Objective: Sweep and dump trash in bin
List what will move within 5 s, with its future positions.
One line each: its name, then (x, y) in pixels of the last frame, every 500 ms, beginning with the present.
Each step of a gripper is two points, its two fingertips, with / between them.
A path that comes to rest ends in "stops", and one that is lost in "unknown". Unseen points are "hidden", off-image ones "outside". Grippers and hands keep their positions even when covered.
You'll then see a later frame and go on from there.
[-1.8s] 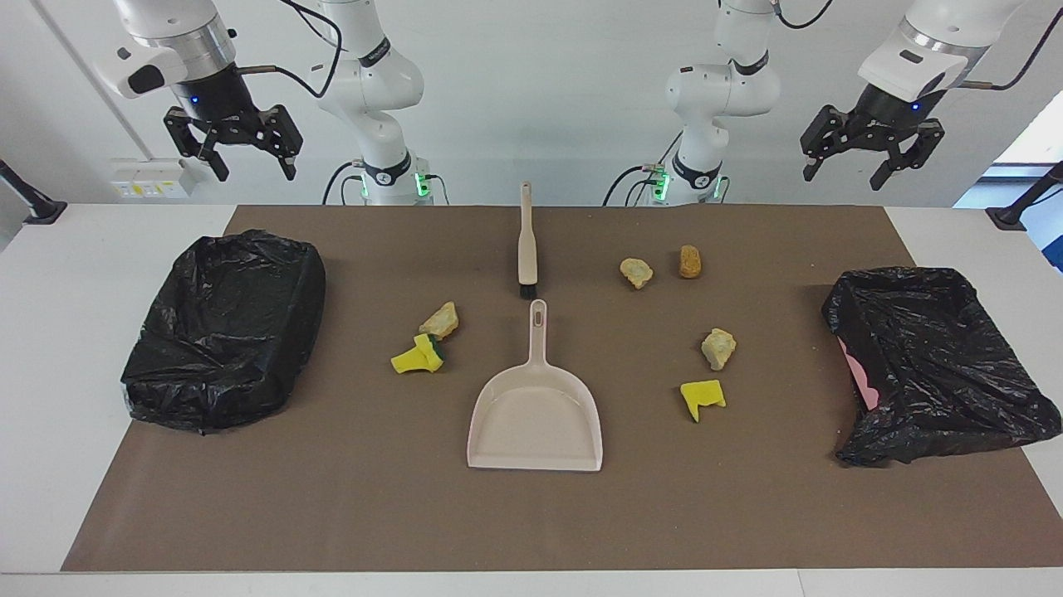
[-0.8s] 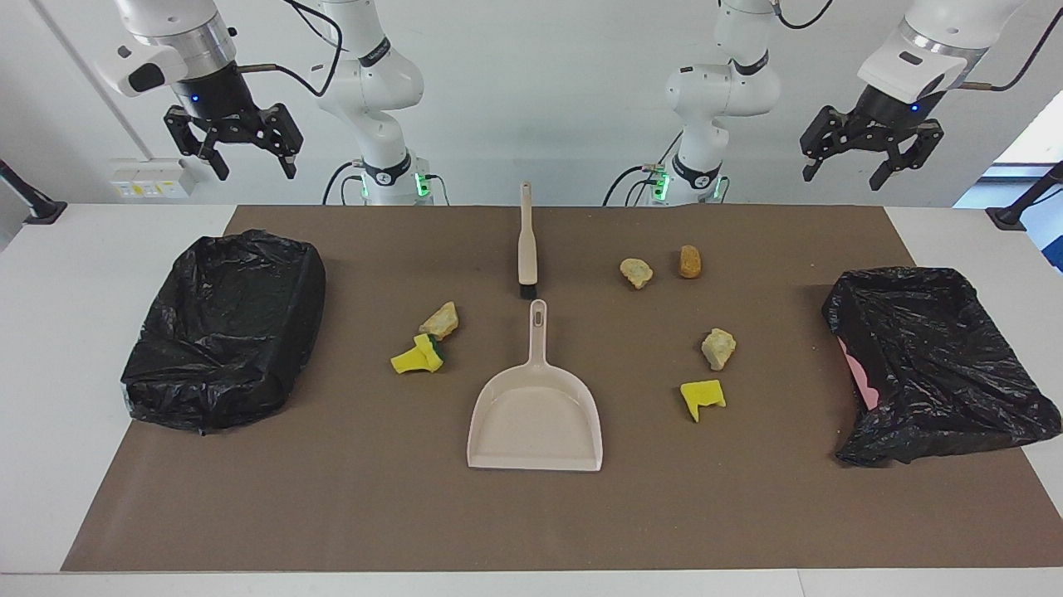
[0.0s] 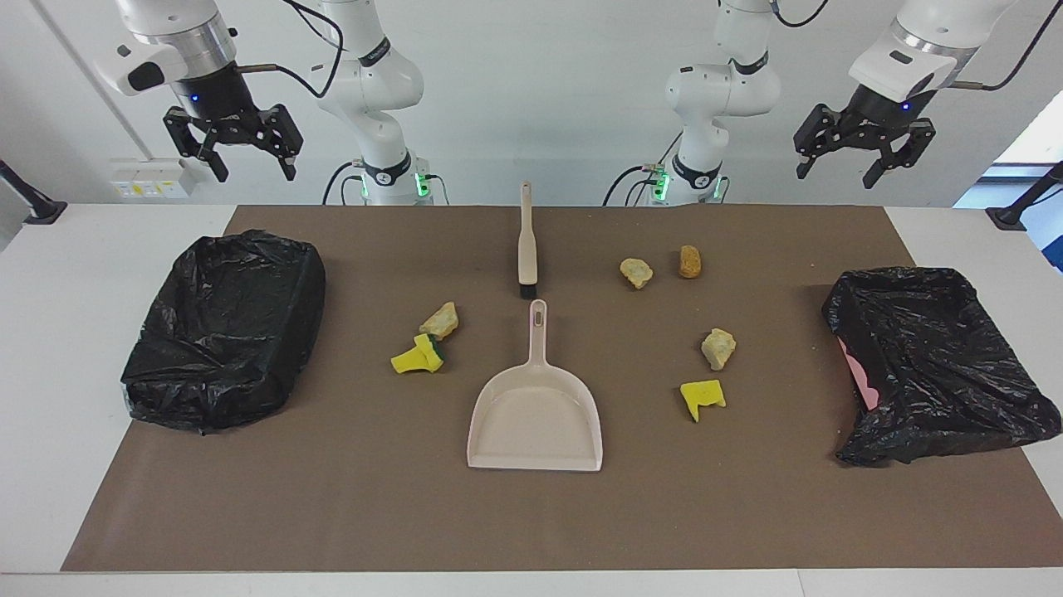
beige hand brush: (527, 245) (527, 245) (527, 245) (527, 245) (527, 245) (527, 245) (527, 245) (528, 246) (545, 241) (585, 227) (646, 212)
robot's left gripper: (805, 175)/(867, 183) (778, 170)/(839, 180) (681, 154)/(736, 164) (577, 173)/(624, 178) (522, 201)/(564, 205) (506, 210)/(544, 213) (507, 209)/(542, 211) (521, 211)/(538, 212) (535, 208)/(545, 208) (574, 185)/(585, 183) (617, 172)/(626, 166)
robot's right gripper: (227, 178)/(290, 177) (228, 179)/(290, 178) (228, 179)/(291, 178) (229, 179)/(291, 179) (229, 179)/(292, 178) (230, 180)/(292, 179) (230, 180)/(293, 179) (231, 180)/(293, 179) (232, 179)/(294, 178) (262, 192)/(323, 191) (379, 277)/(433, 277)

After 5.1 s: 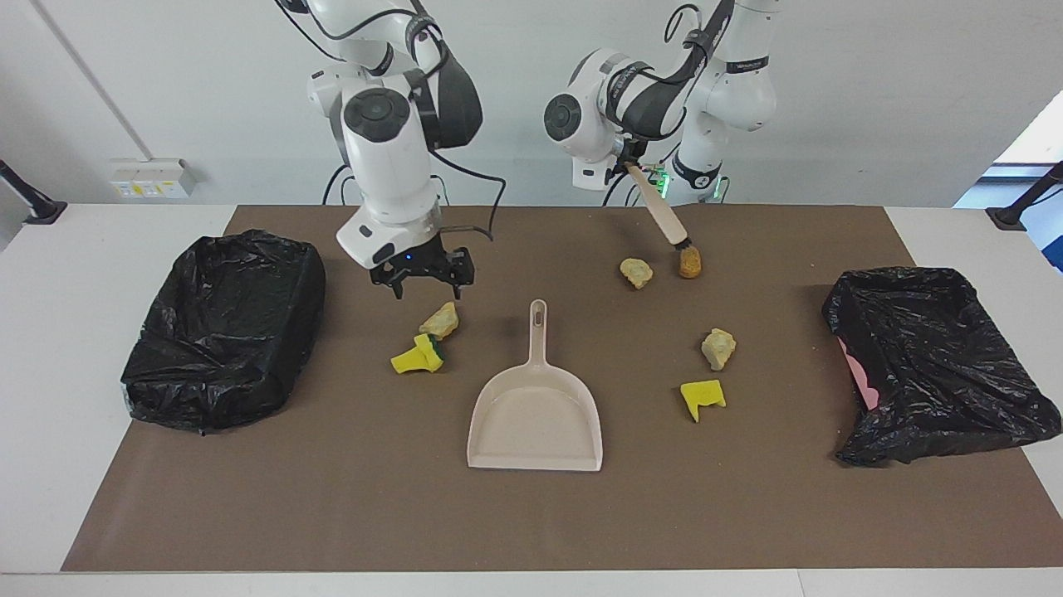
beige hand brush: (661, 209) (684, 201) (680, 216) (682, 244) (685, 274) (688, 290) (668, 268) (641, 238) (620, 229) (626, 254) (651, 282)
pale pink dustpan: (535, 406) (535, 406) (535, 406) (535, 406) (532, 405) (531, 377) (531, 339) (527, 312) stops
beige food chunk: (636, 272) (636, 272) (636, 272) (636, 272) (636, 272) (636, 272) (636, 269) (636, 265) (636, 267) (638, 281) (648, 316)
orange-brown nugget: (689, 260) (689, 260) (689, 263) (686, 271) (679, 299) (675, 317) (674, 322) (676, 322) (676, 322) (677, 324) (681, 331)
robot's left gripper: (625, 171)/(634, 164) (641, 172)/(649, 163) (640, 187)/(647, 178) (636, 219)/(643, 210) (647, 260)/(652, 251) (650, 295)/(655, 284) (620, 258)/(626, 248) (604, 228)/(609, 217) (576, 217)/(580, 207) (587, 251)/(589, 241) (608, 286)/(611, 276)
robot's right gripper: (400, 293)/(454, 293) (461, 308)/(511, 310) (509, 323)/(555, 325) (512, 326)/(551, 327) (523, 331)/(539, 331) (482, 311)/(498, 304) (456, 304)/(464, 292) (450, 304)/(453, 291) (458, 297)/(459, 285) (457, 297)/(459, 285) (468, 293)/(471, 281)

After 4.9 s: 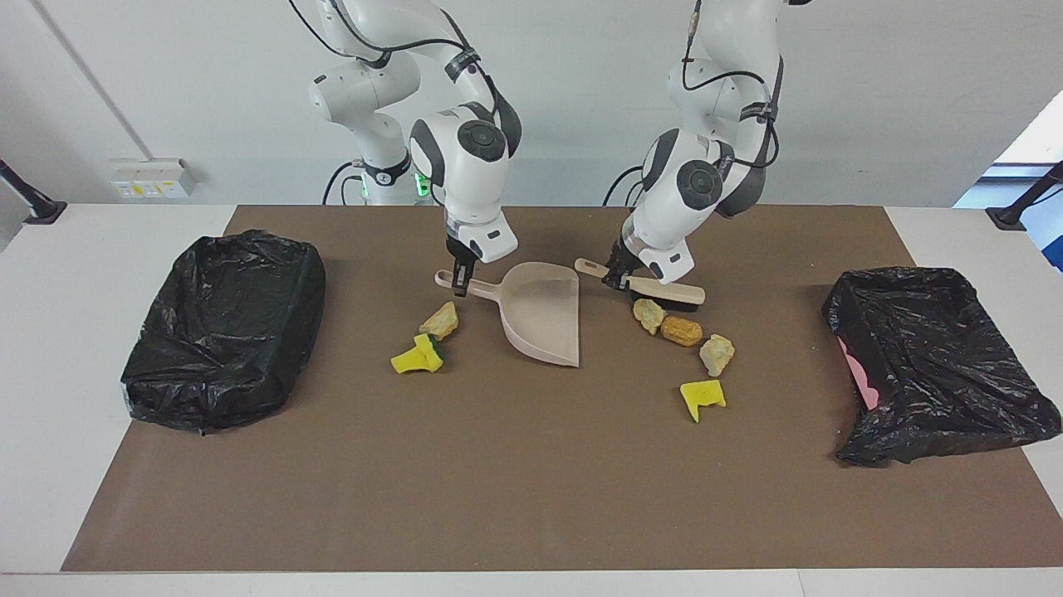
beige hand brush: (646, 285) (666, 273) (709, 280) (734, 306) (713, 312) (623, 287) (598, 279) (648, 300) (733, 340) (772, 383) (737, 371)
beige food chunk: (648, 315) (648, 319) (648, 320) (648, 320) (639, 320) (593, 293) (570, 288) stops
orange-brown nugget: (681, 330) (681, 333) (681, 333) (681, 333) (665, 333) (575, 307) (541, 296) stops
beige food chunk: (716, 355) (716, 355) (716, 355) (716, 355) (691, 348) (602, 326) (570, 320) (562, 317) stops
robot's left gripper: (606, 282)/(607, 271) (618, 259)/(624, 250) (679, 247)/(689, 240) (716, 272)/(728, 268) (699, 269)/(711, 268) (619, 246)/(631, 248) (584, 231)/(595, 233) (640, 248)/(653, 249) (730, 290)/(744, 293) (778, 333)/(792, 337) (754, 326)/(768, 331)

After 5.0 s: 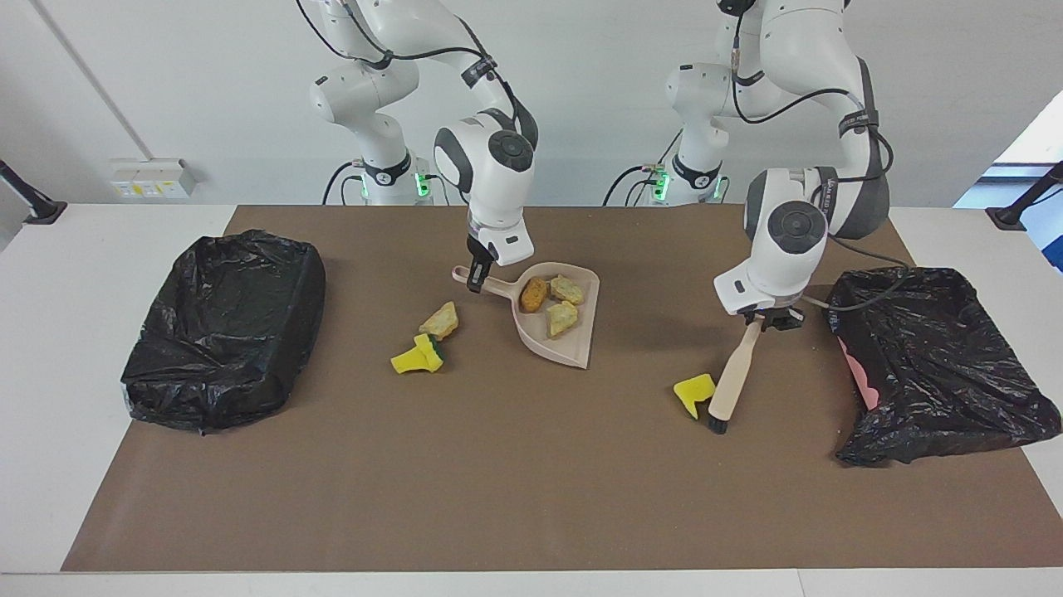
beige hand brush: (734, 370) (681, 339) (637, 302) (611, 264) (623, 234) (611, 224) (573, 215) (561, 209) (558, 215) stops
pale pink dustpan: (545, 308) (545, 308) (545, 308) (544, 309) (532, 312) (474, 304) (352, 278) (245, 259) (178, 264) (163, 272) (166, 270)
beige food chunk: (566, 289) (566, 289) (566, 289) (566, 289) (554, 291) (497, 281) (385, 255) (280, 236) (216, 244) (211, 252) (208, 247)
orange-brown nugget: (533, 294) (533, 294) (533, 294) (533, 294) (520, 295) (461, 284) (342, 257) (235, 236) (168, 244) (158, 255) (175, 258)
beige food chunk: (561, 317) (560, 316) (556, 316) (552, 315) (538, 317) (477, 309) (352, 283) (243, 262) (178, 267) (182, 278) (212, 276)
yellow sponge piece: (694, 393) (642, 372) (604, 348) (580, 332) (569, 333) (510, 326) (387, 303) (276, 280) (214, 285) (227, 290) (251, 287)
robot's left gripper: (751, 324)/(764, 329) (690, 295)/(701, 301) (632, 255)/(643, 260) (633, 223)/(644, 228) (635, 186)/(647, 189) (606, 182)/(618, 181) (563, 184)/(574, 182) (550, 176)/(560, 175) (546, 183)/(556, 182) (536, 187)/(562, 185) (536, 205)/(578, 206)
robot's right gripper: (476, 291)/(480, 280) (476, 291)/(480, 280) (476, 291)/(480, 280) (476, 291)/(480, 280) (465, 291)/(470, 279) (395, 277)/(402, 264) (263, 244)/(274, 232) (146, 221)/(160, 210) (70, 224)/(86, 213) (48, 243)/(58, 230) (59, 262)/(61, 248)

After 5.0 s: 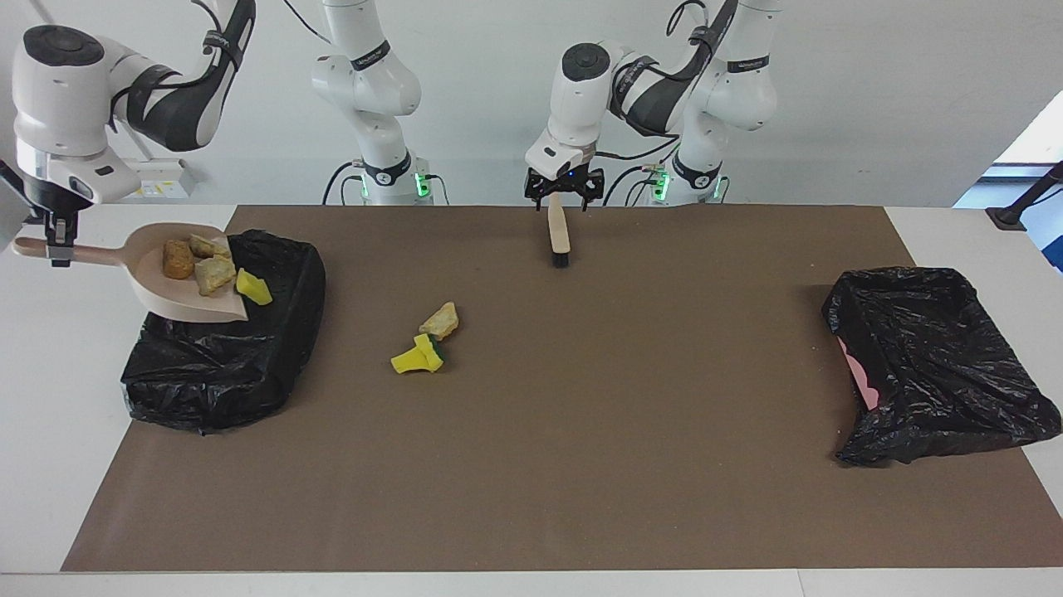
pale pink dustpan: (166, 270) (156, 269) (137, 258) (145, 255) (145, 251) (152, 248) (229, 262) (347, 302) (432, 344) (506, 379) (567, 395)
beige food chunk: (208, 247) (195, 245) (177, 237) (213, 240) (237, 243) (242, 250) (250, 264) stops
orange-brown nugget: (176, 259) (165, 257) (147, 248) (196, 258) (227, 269) (223, 275) hidden (209, 275) stops
beige food chunk: (214, 275) (205, 272) (187, 262) (228, 275) (255, 283) (262, 279) (279, 274) hidden hidden (279, 274) (279, 274)
yellow sponge piece: (252, 287) (248, 287) (235, 293) (235, 294) (234, 295) (229, 297) hidden (229, 300) stops
robot's left gripper: (538, 207)/(580, 208) (591, 223)/(640, 226) (667, 210)/(721, 215) (749, 184)/(807, 190) (778, 180)/(837, 188) (782, 176)/(842, 183) (781, 172)/(842, 179) (787, 172)/(848, 178) stops
robot's right gripper: (60, 264)/(61, 249) (51, 265)/(49, 251) (22, 244)/(22, 230) (36, 241)/(36, 227) (51, 233)/(50, 219) (16, 202)/(17, 188) (124, 212)/(132, 199) (256, 241)/(271, 232) (388, 274)/(405, 268) (481, 293)/(499, 292) (554, 315)/(571, 315)

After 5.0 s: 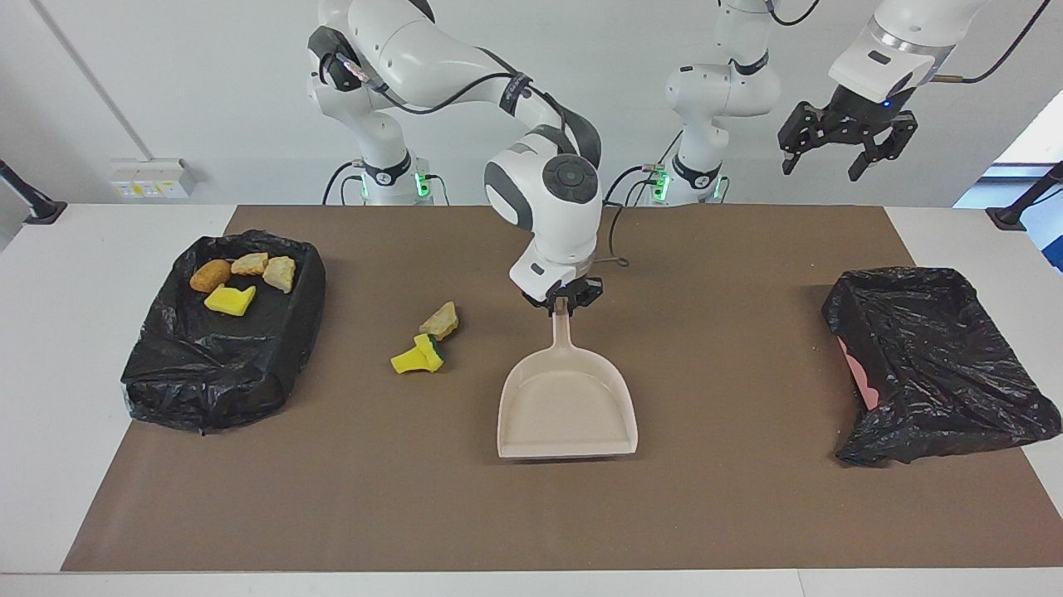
robot's left gripper: (790, 170)/(852, 176) (791, 170)/(853, 175) (791, 170)/(852, 175) (789, 169)/(850, 174) (786, 168)/(848, 174) (728, 192)/(789, 201) (637, 258)/(690, 269) (569, 302)/(616, 310) (553, 323)/(598, 327) (547, 334)/(590, 336) (552, 344)/(581, 346)
robot's right gripper: (551, 314)/(568, 314) (559, 324)/(575, 324) (558, 324)/(573, 324) (549, 328)/(579, 327) (535, 279)/(582, 278) (528, 215)/(572, 213) (530, 186)/(569, 181) (533, 184)/(570, 179) (531, 180)/(566, 176) (533, 182)/(569, 177) (542, 184)/(560, 182)

